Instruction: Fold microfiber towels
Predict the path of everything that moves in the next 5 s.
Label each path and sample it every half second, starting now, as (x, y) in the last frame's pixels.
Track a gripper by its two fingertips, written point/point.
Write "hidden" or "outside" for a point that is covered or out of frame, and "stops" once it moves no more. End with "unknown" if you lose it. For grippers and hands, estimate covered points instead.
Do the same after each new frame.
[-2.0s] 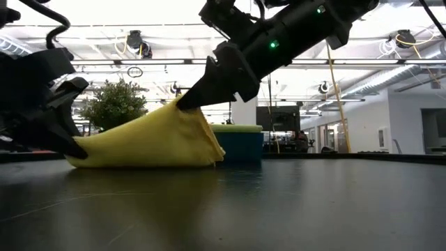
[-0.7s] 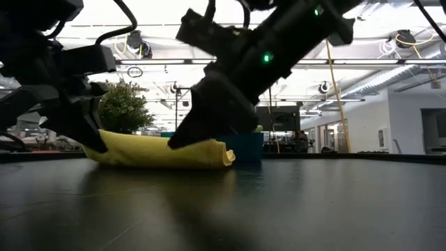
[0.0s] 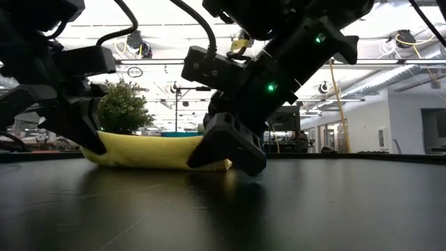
yellow microfiber towel: (156, 151) (178, 124) (199, 97) (211, 87) (216, 88) (221, 90) (222, 103) (223, 114) (223, 110) (219, 112) (215, 116)
left gripper: (105, 153)/(102, 146) (136, 115)/(134, 110) (167, 77)/(166, 74) (184, 65)/(182, 62) (190, 69)/(189, 66) (197, 73)/(195, 71) (199, 86)/(198, 84) (200, 98)/(199, 96) (202, 93)/(200, 91) (199, 91)/(198, 89) (194, 96)/(193, 93)
right gripper: (189, 165)/(192, 160) (205, 127)/(208, 123) (222, 89)/(224, 86) (231, 74)/(233, 72) (235, 75)/(237, 72) (238, 75)/(240, 73) (238, 90)/(241, 88) (239, 102)/(242, 100) (240, 97)/(242, 95) (235, 101)/(237, 99) (231, 110)/(233, 107)

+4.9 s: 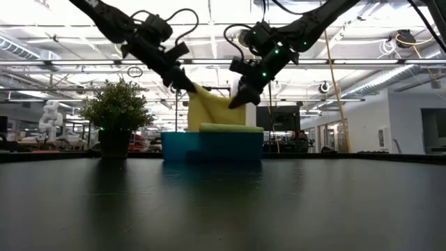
yellow microfiber towel: (215, 114) (215, 120) (216, 119) (219, 111) (222, 109) (226, 107) (224, 116) (223, 123) (224, 127) stops
left gripper: (196, 91)/(194, 89) (187, 109)/(187, 106) (189, 107)/(188, 104) (194, 95)/(193, 92) (197, 95)/(195, 92) (199, 95)/(198, 93) (195, 109)/(194, 106) (187, 122)/(189, 120) (180, 123)/(185, 120) (180, 78)/(182, 75) (155, 41)/(154, 35)
right gripper: (229, 107)/(231, 105) (236, 116)/(238, 114) (240, 114)/(242, 111) (240, 101)/(242, 98) (240, 96)/(242, 93) (241, 91)/(242, 89) (242, 104)/(243, 102) (245, 119)/(248, 115) (249, 121)/(253, 117) (255, 80)/(255, 77) (296, 50)/(296, 45)

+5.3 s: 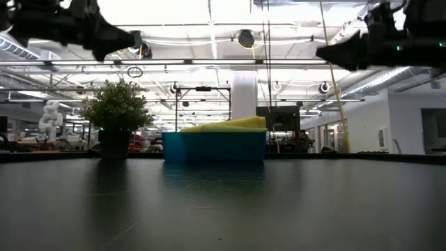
left gripper: (135, 43)/(134, 37) (126, 54)/(126, 50) (122, 64)/(121, 60) (118, 73)/(117, 69) (117, 73)/(117, 69) (117, 76)/(117, 73) (118, 85)/(118, 82) stops
right gripper: (316, 54)/(317, 49) (319, 71)/(319, 67) (319, 77)/(320, 74) (321, 82)/(322, 79) (328, 72)/(328, 69) (335, 67)/(335, 64) stops

